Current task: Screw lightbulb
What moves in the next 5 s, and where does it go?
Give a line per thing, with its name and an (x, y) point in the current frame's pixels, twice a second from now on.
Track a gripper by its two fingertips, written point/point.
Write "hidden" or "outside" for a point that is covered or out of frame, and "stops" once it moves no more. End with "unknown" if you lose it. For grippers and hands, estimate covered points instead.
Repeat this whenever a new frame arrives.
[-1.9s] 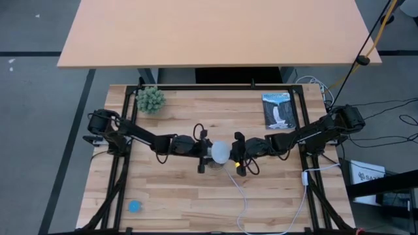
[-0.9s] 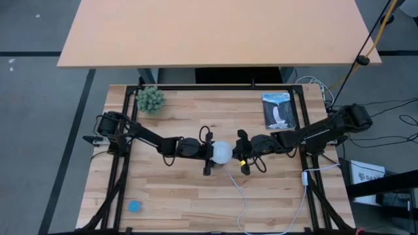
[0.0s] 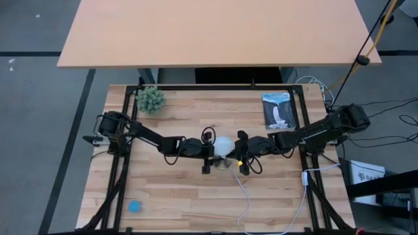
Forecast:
robot's left gripper: (224, 150)/(224, 159) (224, 152)/(223, 161) (224, 152)/(223, 161) (222, 151)/(222, 160) (220, 154)/(220, 162) (215, 153)/(215, 161) (211, 160)/(211, 160) (207, 153)/(207, 153) (218, 159)/(218, 159) stops
robot's right gripper: (226, 156)/(226, 156) (228, 157)/(228, 157) (229, 158)/(229, 158) (233, 158)/(233, 158) (233, 158)/(233, 158) (234, 158)/(234, 158) (243, 156)/(243, 156) (240, 151)/(240, 151) (236, 148)/(236, 148) (236, 150)/(236, 150) (229, 149)/(229, 149)

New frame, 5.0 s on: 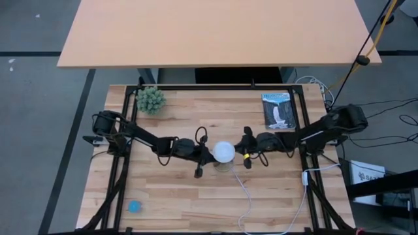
robot's right gripper: (229, 149)/(229, 149) (227, 153)/(227, 153) (228, 156)/(228, 156) (229, 154)/(229, 154) (230, 164)/(230, 164) (227, 155)/(227, 155) (230, 156)/(230, 156) (227, 152)/(227, 152) (227, 152)/(227, 152) (229, 160)/(229, 160) (229, 155)/(229, 155)

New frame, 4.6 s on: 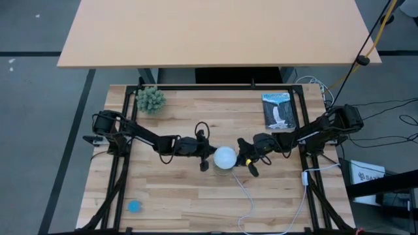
robot's left gripper: (219, 152)/(219, 152) (218, 166)/(218, 166) (213, 162)/(213, 162) (202, 155)/(202, 155) (202, 154)/(202, 154) (202, 153)/(202, 153) (202, 153)/(202, 153) (212, 153)/(212, 153) (217, 144)/(217, 144) (223, 151)/(223, 151) (223, 157)/(223, 157)
robot's right gripper: (231, 165)/(231, 165) (229, 155)/(229, 155) (237, 155)/(237, 155) (243, 163)/(243, 163) (238, 174)/(238, 174) (238, 174)/(238, 174) (238, 172)/(238, 172) (233, 168)/(233, 168) (230, 165)/(230, 165) (226, 166)/(226, 166) (226, 160)/(226, 160)

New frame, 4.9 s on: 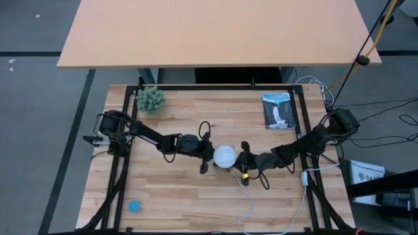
white lightbulb: (225, 157) (231, 166) (229, 166) (229, 166) (228, 164) (227, 162) (227, 161) (227, 161) (228, 161) (230, 174) (233, 204)
round lamp socket with cord: (223, 165) (227, 173) (226, 174) (226, 174) (225, 172) (225, 170) stops
robot's left gripper: (223, 157)/(223, 157) (219, 170)/(219, 170) (220, 168)/(220, 168) (222, 163)/(222, 163) (223, 163)/(223, 163) (221, 154)/(221, 154) (222, 163)/(222, 163) (221, 160)/(221, 160) (222, 162)/(222, 162) (222, 162)/(222, 162) (222, 157)/(222, 157)
robot's right gripper: (226, 163)/(226, 163) (234, 146)/(234, 146) (236, 156)/(236, 156) (232, 172)/(232, 172) (230, 174)/(230, 174) (230, 169)/(230, 169) (231, 162)/(231, 162) (232, 170)/(232, 170) (230, 162)/(230, 162) (231, 169)/(231, 169) (231, 160)/(231, 160)

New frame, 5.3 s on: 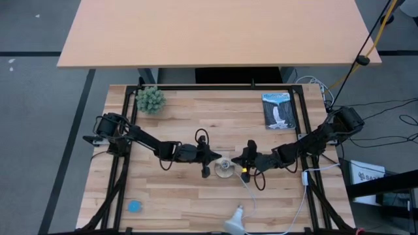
robot's left gripper: (221, 156)/(221, 156) (220, 153)/(220, 153) (189, 144)/(189, 144) (177, 141)/(177, 141) (176, 141)/(176, 141) (174, 156)/(174, 156) (171, 154)/(171, 154) stops
robot's right gripper: (232, 160)/(232, 160) (236, 161)/(236, 161) (254, 151)/(254, 151) (257, 149)/(257, 149) (257, 149)/(257, 149) (258, 149)/(258, 149) (259, 143)/(259, 143) (262, 140)/(262, 140) (266, 137)/(266, 137) (264, 141)/(264, 141) (264, 141)/(264, 141)

